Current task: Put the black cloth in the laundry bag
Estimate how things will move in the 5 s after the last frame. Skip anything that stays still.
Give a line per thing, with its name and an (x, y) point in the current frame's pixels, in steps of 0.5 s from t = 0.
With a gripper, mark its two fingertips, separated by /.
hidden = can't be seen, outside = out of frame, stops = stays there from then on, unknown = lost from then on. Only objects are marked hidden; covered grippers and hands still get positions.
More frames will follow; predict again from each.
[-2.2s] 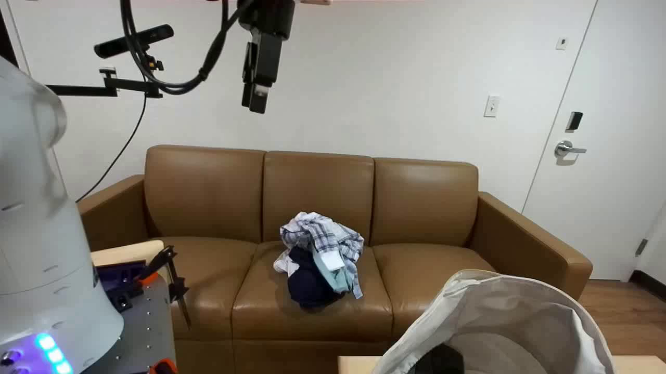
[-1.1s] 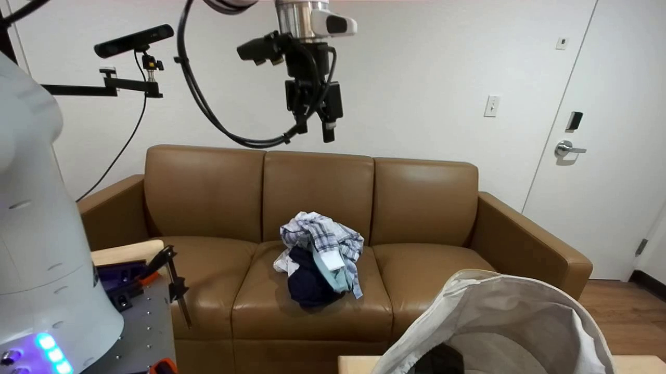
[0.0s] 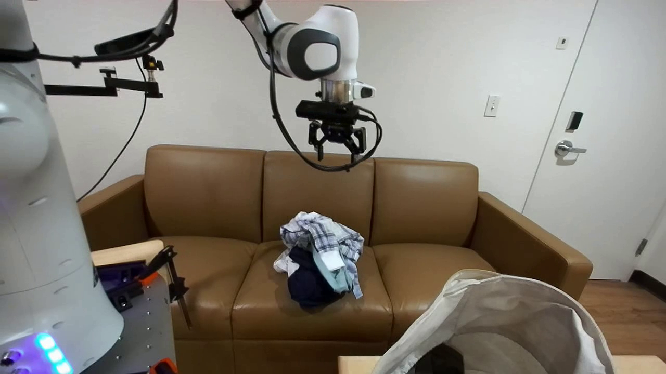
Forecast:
gripper: (351, 166)/(322, 161) (352, 177)/(326, 173) (345, 181)/(322, 177) (330, 192)/(309, 187) (313, 207)/(295, 203) (314, 211)/(296, 208) (311, 223)/(295, 224) (310, 227)/(295, 231) (306, 222)/(290, 224) (306, 227)/(294, 229) (306, 233)/(303, 234)

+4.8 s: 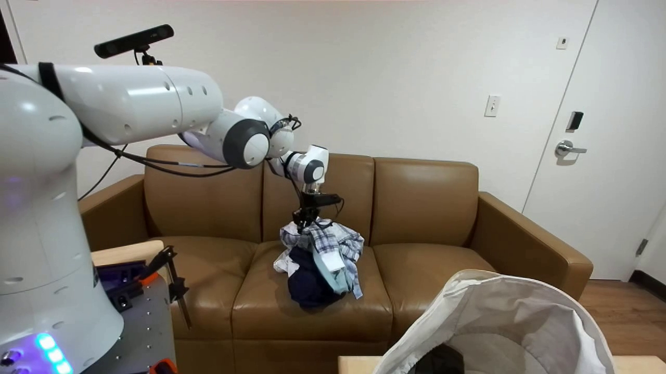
gripper: (307, 231)/(300, 233) (307, 232)/(305, 232) (338, 201)/(336, 202) (362, 186)/(361, 187) (362, 187)/(359, 189) (353, 185)/(345, 192) (331, 194)/(324, 203) (329, 198)/(323, 206) (320, 210)/(311, 217) (322, 220)/(312, 227) (321, 224)/(316, 228)

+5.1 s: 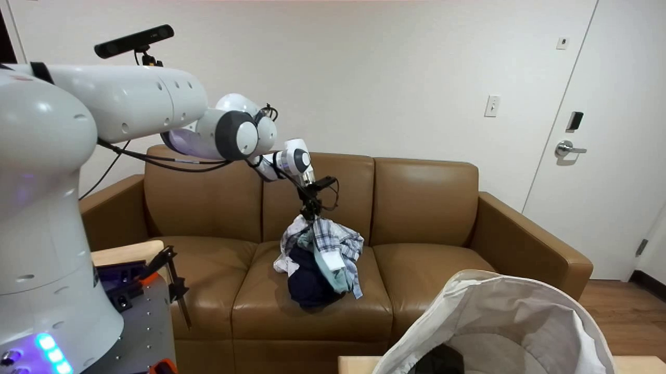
plaid shirt: (327, 244) (327, 244) (328, 239) (342, 229) (358, 217) (374, 205) (388, 198) (400, 195) (411, 195) (415, 196) (412, 231)
light teal cloth: (329, 264) (329, 264) (328, 262) (328, 260) (329, 260) (332, 261) (336, 261) (338, 263) (343, 264) (344, 265) (360, 277)
gripper: (319, 225)/(316, 227) (317, 227)/(316, 228) (326, 213)/(325, 214) (357, 198)/(355, 199) (366, 197)/(364, 198) (410, 161)/(408, 163) (424, 147)/(422, 148) (452, 138)/(450, 140) (467, 131)/(465, 133) (471, 125)/(470, 127) (445, 177)/(443, 179)

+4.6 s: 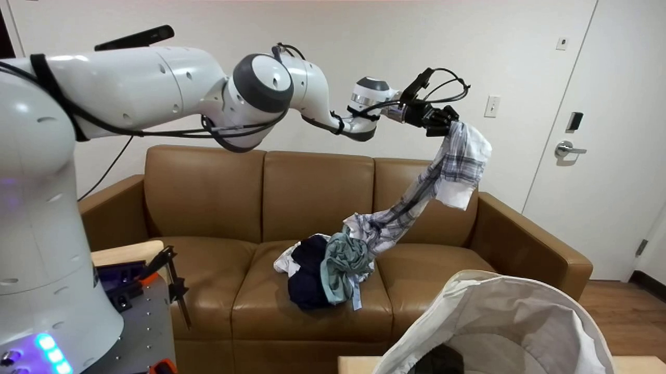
plaid shirt: (416, 196) (410, 240) (389, 251) (384, 251) (384, 250) (384, 254) (383, 258) (382, 262) (379, 263) (377, 267) (377, 268)
light teal cloth: (344, 265) (364, 280) hidden hidden hidden hidden hidden hidden hidden hidden hidden
gripper: (469, 129)/(468, 131) (436, 190)/(434, 192) (397, 199)/(395, 200) (387, 190)/(386, 191) (388, 190)/(386, 191) (389, 197)/(387, 198) (373, 214)/(372, 214) (370, 216)/(368, 217) (359, 228)/(358, 227) (350, 221)/(345, 220) (352, 198)/(338, 196)

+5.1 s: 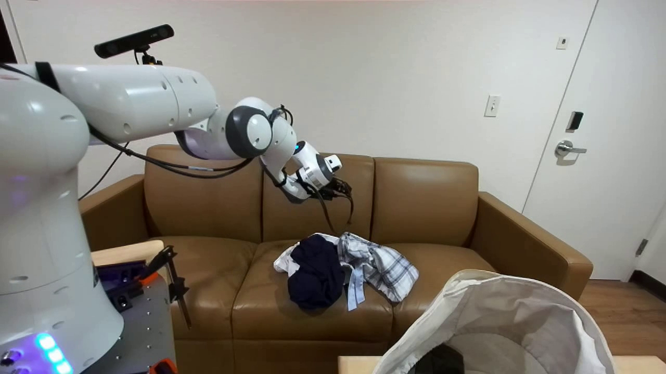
black cloth: (315, 273) (315, 273) (315, 273) (315, 273) (315, 273) (315, 273) (315, 274) (315, 275) (315, 275) (315, 275) (330, 256)
gripper: (349, 196)/(334, 194) (316, 215)/(300, 212) (322, 220)/(304, 219) (316, 224)/(297, 223) (316, 235)/(296, 234) (315, 252)/(295, 251) (319, 260)/(300, 258) (318, 256)/(299, 252) (316, 258)/(302, 254) (306, 264)/(302, 262) (332, 228)/(330, 228)

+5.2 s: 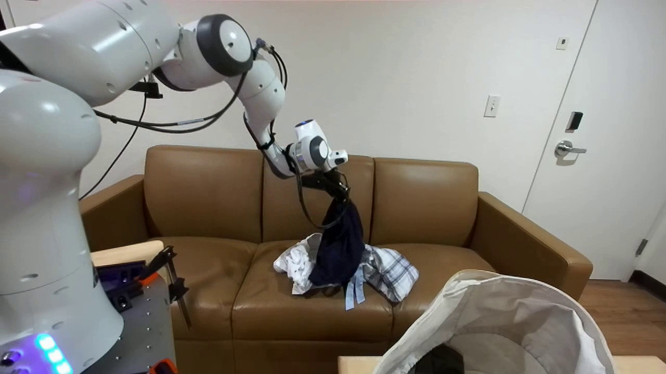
black cloth: (338, 244) (354, 220) (369, 195) (428, 149) (423, 141) (448, 123) (464, 152) (452, 188) (459, 184) (492, 199) (488, 217)
gripper: (345, 205)/(343, 205) (352, 183)/(350, 182) (374, 161)/(373, 161) (424, 99)/(423, 99) (424, 97)/(423, 97) (450, 74)/(449, 74) (471, 90)/(472, 88) (459, 127)/(461, 124) (458, 129)/(461, 126) (505, 147)/(508, 142) (488, 155)/(492, 151)

